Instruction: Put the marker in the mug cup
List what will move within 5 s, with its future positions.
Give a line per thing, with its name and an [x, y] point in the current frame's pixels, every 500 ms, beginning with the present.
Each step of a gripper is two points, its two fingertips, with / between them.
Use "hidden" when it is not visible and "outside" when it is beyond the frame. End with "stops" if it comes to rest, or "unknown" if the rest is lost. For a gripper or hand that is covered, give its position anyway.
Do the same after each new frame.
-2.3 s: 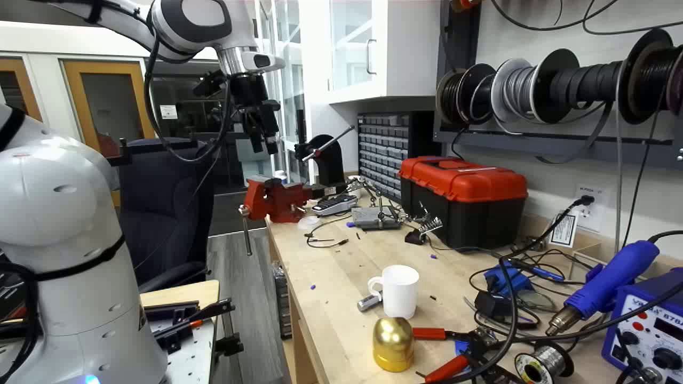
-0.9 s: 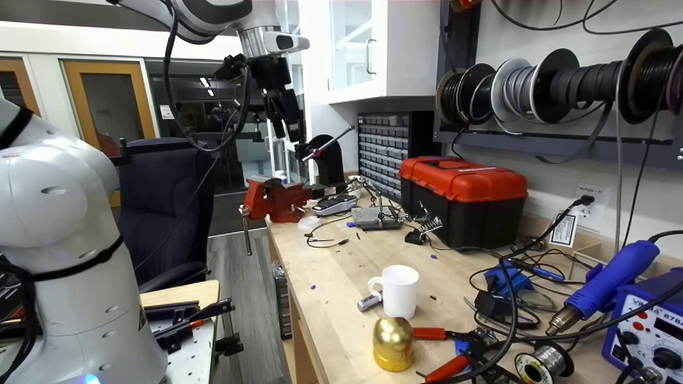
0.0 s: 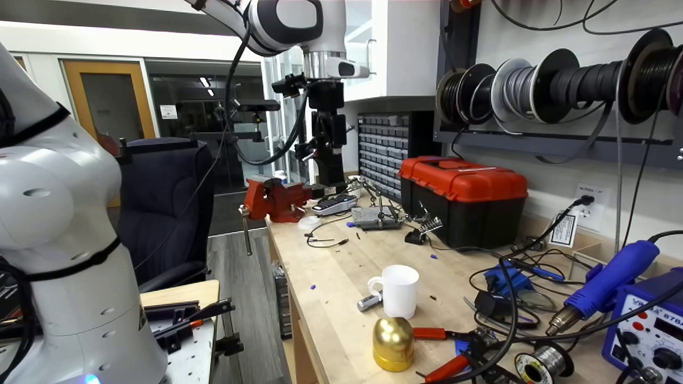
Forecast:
gripper: [336, 164]/[323, 156] [350, 180]/[336, 172] [353, 184]/[340, 176] [358, 191]/[344, 182] [376, 214]/[362, 203] [389, 236]/[375, 222] [394, 248]/[379, 232] [394, 255]/[379, 239] [396, 249]/[380, 234] [391, 246]/[374, 232] [385, 252]/[368, 237]

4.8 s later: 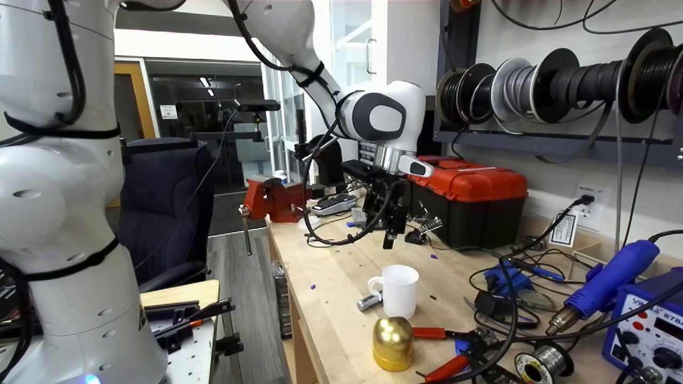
gripper: [387, 248]/[370, 233] [385, 259]/[367, 243] [385, 267]/[367, 250] [387, 274]/[369, 255] [388, 280]/[371, 261] [390, 279]/[372, 260] [397, 273]/[376, 257] [399, 273]/[376, 258] [404, 280]/[381, 264] [406, 288]/[384, 271] [404, 294]/[385, 279]

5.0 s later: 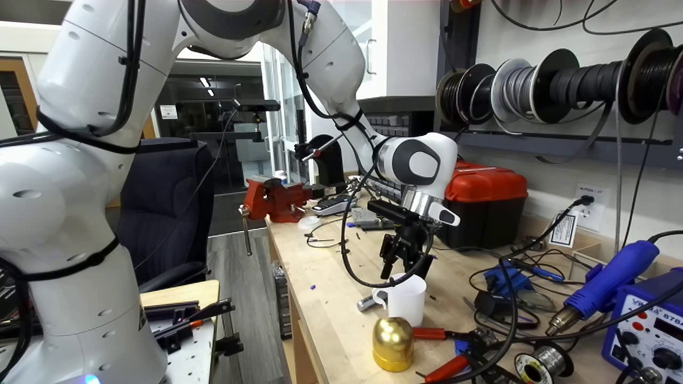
grey marker with black cap: [385, 295] [384, 294] [383, 285] [387, 261] [393, 238] [410, 232] [426, 235] [427, 242] [428, 250] [420, 268] [413, 283]
gripper: [404, 294]/[385, 279] [398, 291]/[392, 286] [400, 284]/[396, 281] [407, 259]/[403, 256] [413, 235]/[409, 231] [433, 227]/[429, 223] [450, 225]/[446, 222] [459, 228]/[454, 225] [453, 240]/[448, 237] [446, 251]/[442, 247] [446, 259]/[431, 244]

